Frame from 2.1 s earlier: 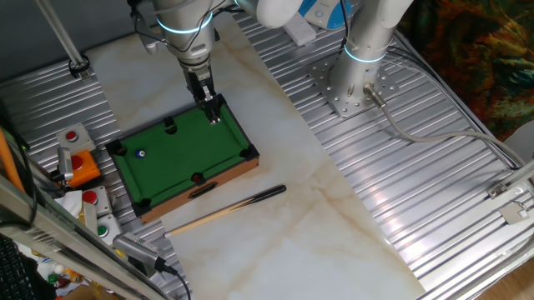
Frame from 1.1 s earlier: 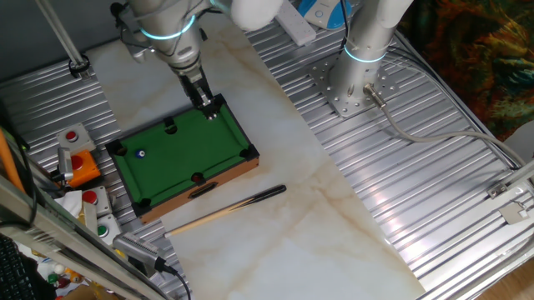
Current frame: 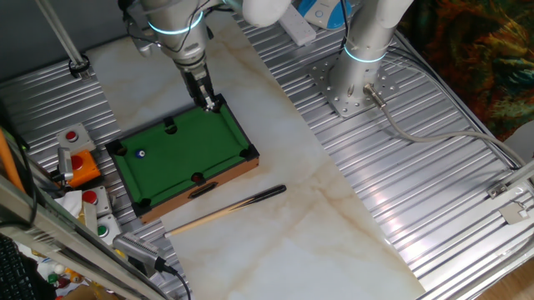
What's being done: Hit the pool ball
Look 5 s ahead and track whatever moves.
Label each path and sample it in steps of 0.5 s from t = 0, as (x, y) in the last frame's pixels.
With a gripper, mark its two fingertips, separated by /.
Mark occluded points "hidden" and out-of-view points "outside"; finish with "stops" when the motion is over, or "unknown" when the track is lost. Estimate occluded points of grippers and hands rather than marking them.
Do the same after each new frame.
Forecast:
gripper: (207, 111)/(207, 111) (206, 111)/(206, 111) (208, 109)/(208, 109) (207, 109)/(207, 109) (207, 110)/(207, 110) (207, 109)/(207, 109) (207, 109)/(207, 109) (207, 109)/(207, 109) (207, 109)/(207, 109) (208, 108)/(208, 108) (216, 130)/(216, 130)

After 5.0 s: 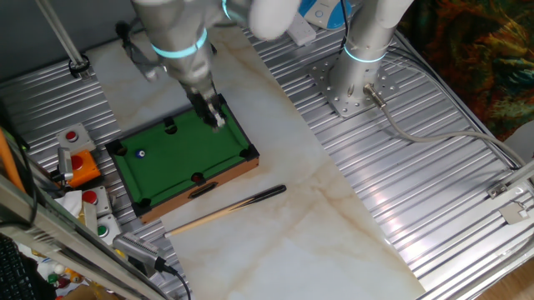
gripper: (216, 130)/(216, 130) (227, 167)/(227, 167) (234, 204)/(234, 204) (234, 209)/(234, 209) (232, 204)/(232, 204) (232, 202)/(232, 202) (234, 209)/(230, 200) (238, 218)/(227, 196) (239, 220)/(227, 197) (237, 216)/(229, 201) (234, 210)/(232, 205)

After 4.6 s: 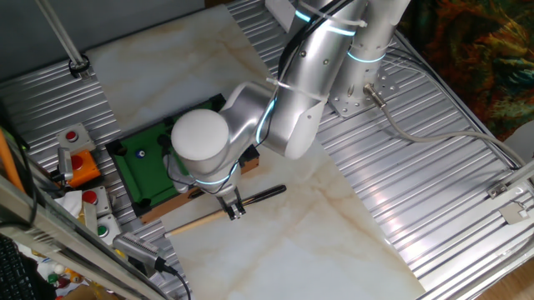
wooden pool cue with black handle: (229, 210) (229, 202) (229, 195) (228, 184) (228, 163) (227, 155) (227, 138) (224, 136) (218, 138) stops
gripper: (236, 213)/(231, 203) (234, 210)/(232, 206) (235, 203)/(232, 199) (234, 185)/(232, 181) (234, 163)/(232, 159) (233, 155)/(232, 150) (233, 136)/(232, 131) (228, 138)/(227, 133) (224, 141)/(223, 137) (218, 141)/(217, 137) (219, 137)/(218, 133)

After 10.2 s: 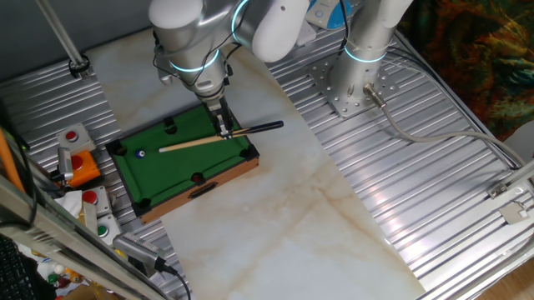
wooden pool cue with black handle: (224, 137) (224, 137) (207, 139) (198, 137) (203, 134) (207, 134) (208, 135) (207, 135) (203, 136) (198, 137) (191, 143)
gripper: (229, 137)/(228, 133) (229, 137)/(228, 133) (217, 141)/(216, 137) (199, 137)/(198, 133) (204, 137)/(203, 133) (212, 135)/(212, 131) (214, 135)/(213, 131) (212, 135)/(211, 131) (208, 136)/(207, 132) (204, 136)/(202, 132) (198, 142)/(196, 139)

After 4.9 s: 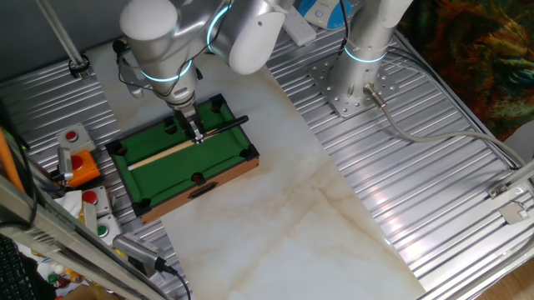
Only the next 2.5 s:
gripper: (198, 142)/(196, 138) (197, 143)/(195, 139) (198, 144)/(193, 136) (200, 142)/(190, 126) (202, 140)/(189, 120) (200, 143)/(192, 129)

